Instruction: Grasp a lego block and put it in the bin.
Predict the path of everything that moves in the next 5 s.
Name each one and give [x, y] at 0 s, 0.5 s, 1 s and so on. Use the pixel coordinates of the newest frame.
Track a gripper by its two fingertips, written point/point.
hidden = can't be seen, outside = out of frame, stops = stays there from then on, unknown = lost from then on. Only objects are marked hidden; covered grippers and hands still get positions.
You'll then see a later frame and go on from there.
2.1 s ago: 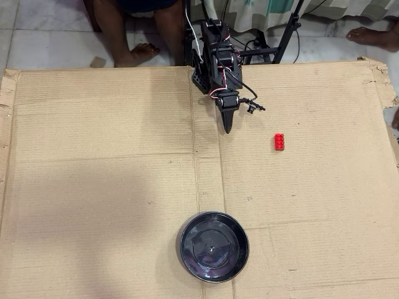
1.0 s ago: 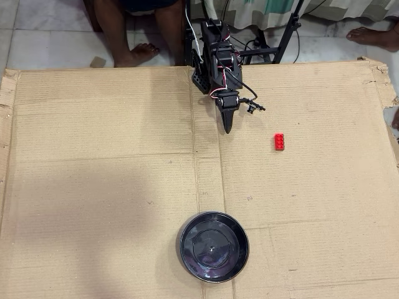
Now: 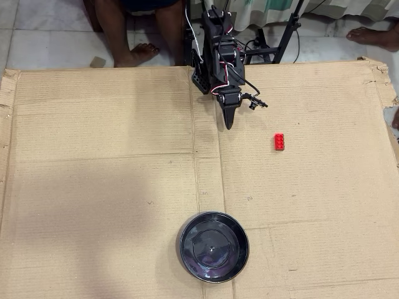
gripper: [228, 130]/[228, 130] [233, 129]/[233, 129] [254, 133]/[254, 133] [265, 127]/[265, 127] [271, 115]/[271, 115] [272, 117]/[254, 121] [286, 117]/[265, 121] [294, 129]/[274, 130] [290, 135]/[270, 135] [290, 140]/[271, 140] [292, 143]/[282, 144]

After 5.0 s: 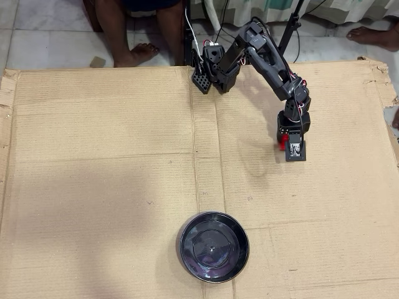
red lego block: [285, 142] [283, 146] [287, 164] [275, 185] [257, 216] [235, 229] [218, 229] [214, 244] [203, 238] stops
gripper: [292, 143]/[282, 144] [288, 147]/[282, 147] [295, 166]/[287, 165] [280, 185]/[273, 184] [264, 218]/[257, 217] [237, 232]/[231, 230] [222, 233]/[216, 230] [221, 233]/[209, 228] [220, 225]/[207, 219] [222, 183]/[209, 176] [232, 163]/[217, 160]

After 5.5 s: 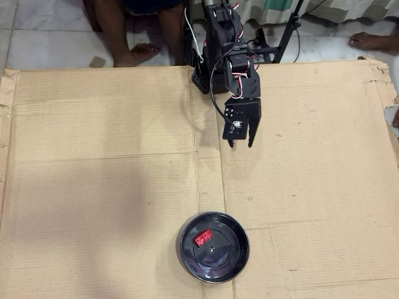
gripper: [249, 148]/[234, 148] [232, 145]/[218, 145] [226, 144]/[213, 144] [226, 140]/[212, 139] [225, 136]/[225, 136] [223, 133]/[223, 133] stops

